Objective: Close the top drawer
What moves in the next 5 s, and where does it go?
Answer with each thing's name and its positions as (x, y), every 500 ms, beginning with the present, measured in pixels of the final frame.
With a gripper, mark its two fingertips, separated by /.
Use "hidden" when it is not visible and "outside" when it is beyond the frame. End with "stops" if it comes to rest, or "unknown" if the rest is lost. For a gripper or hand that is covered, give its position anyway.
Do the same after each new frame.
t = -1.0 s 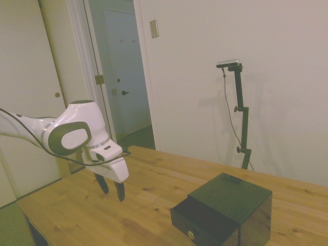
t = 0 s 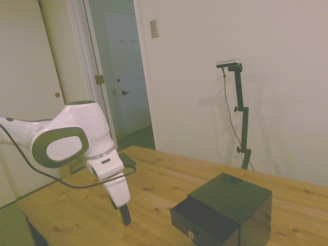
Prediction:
dark top drawer with gold knob: (213, 217) (213, 217) (213, 217) (213, 217) (213, 217) (213, 217) (213, 217) (214, 216) (220, 212) (225, 207) (227, 206)
gripper: (127, 219)/(117, 206) (143, 240)/(132, 220) outside/(155, 230) outside/(156, 228) (171, 244)/(160, 228) (170, 241)/(166, 234) (172, 235)/(172, 235) (189, 232)/(189, 232) (197, 227)/(197, 227) (212, 221)/(212, 221) (217, 220)/(217, 220)

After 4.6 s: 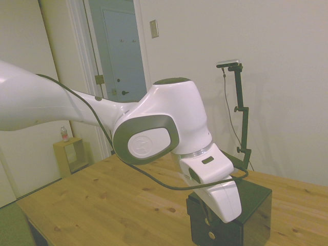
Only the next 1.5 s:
gripper: (214, 221)/(214, 221) (218, 220)/(218, 220) (219, 219)/(219, 219) (206, 213)/(206, 213)

